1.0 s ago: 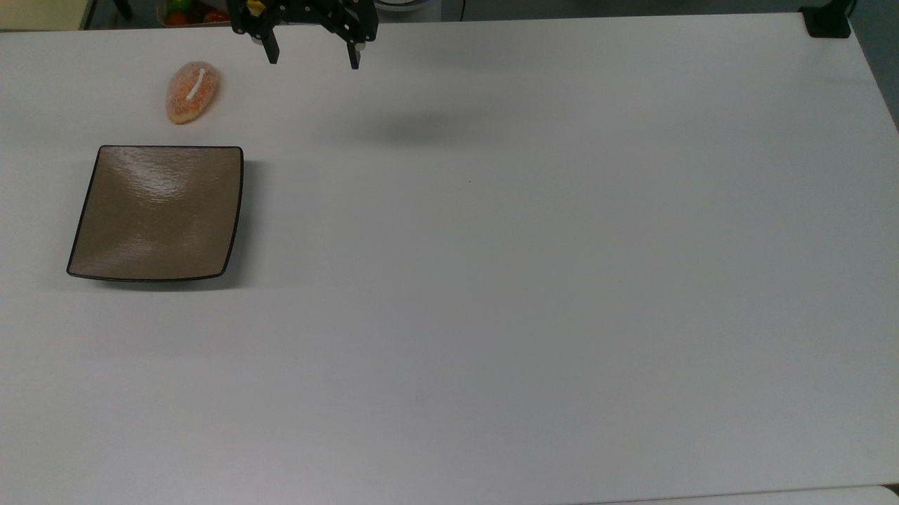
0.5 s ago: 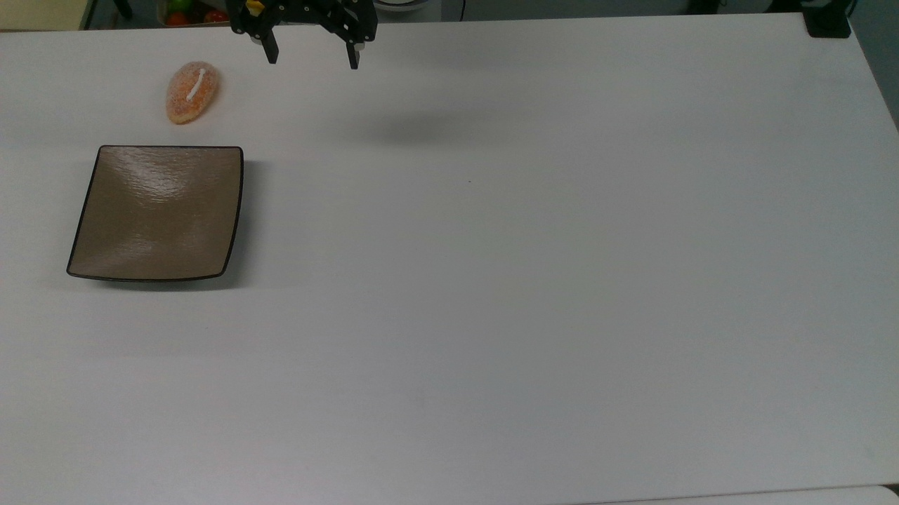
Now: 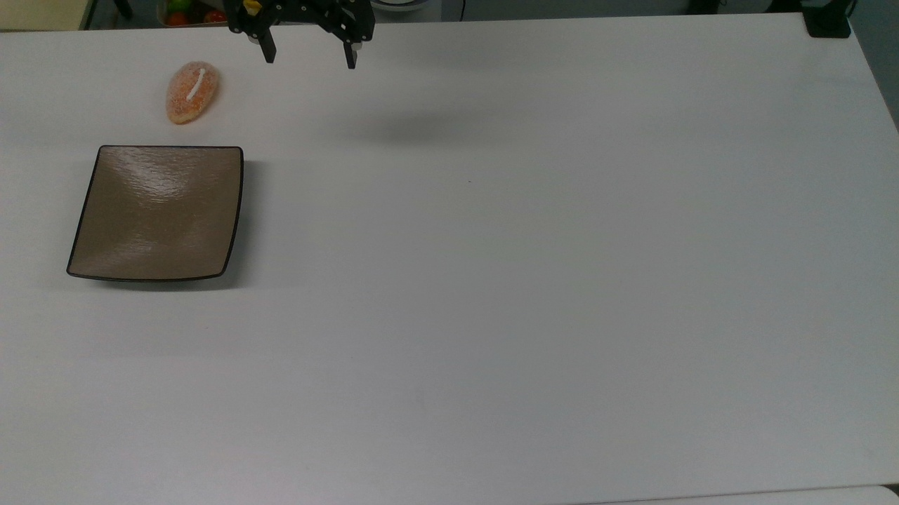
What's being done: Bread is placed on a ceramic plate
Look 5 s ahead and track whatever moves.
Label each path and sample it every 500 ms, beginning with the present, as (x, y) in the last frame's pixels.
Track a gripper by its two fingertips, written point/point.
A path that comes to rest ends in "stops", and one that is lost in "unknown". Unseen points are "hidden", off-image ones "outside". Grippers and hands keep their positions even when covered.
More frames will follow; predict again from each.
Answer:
oval bread roll: (192, 93) (192, 93) (192, 93) (192, 93) (192, 93) (192, 93) (191, 92) (181, 90) (156, 84) (149, 122) (165, 171)
gripper: (275, 59)/(349, 64) (214, 46)/(286, 56) (153, 51)/(218, 63) (159, 66)/(218, 77) (152, 72)/(208, 83) (159, 80)/(214, 91) (172, 88)/(209, 95) (176, 90)/(200, 93) (149, 81)/(175, 87) (139, 115)/(166, 122) (158, 169)/(185, 179)

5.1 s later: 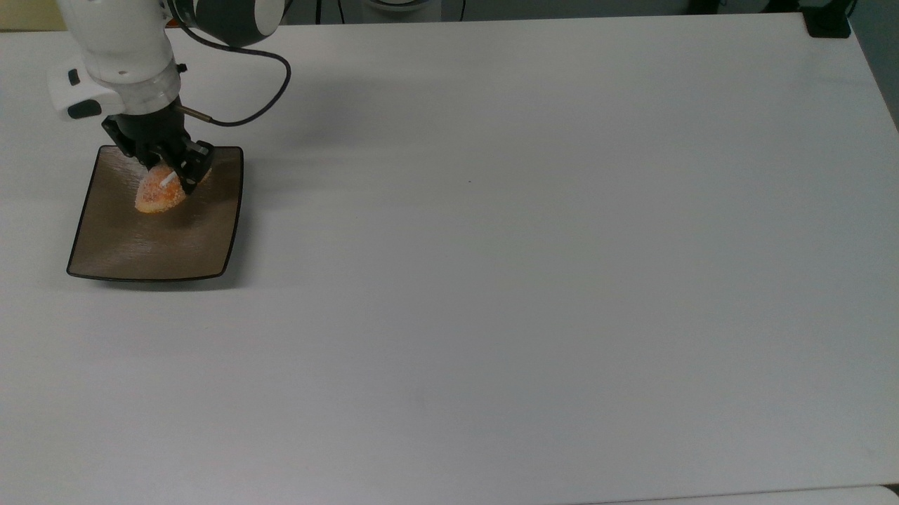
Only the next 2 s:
oval bread roll: (170, 182) (177, 197) (181, 209) stops
gripper: (161, 177)/(189, 188) (150, 173)/(208, 195) (141, 171)/(201, 193) (167, 81)/(237, 100) (259, 62)/(334, 75)

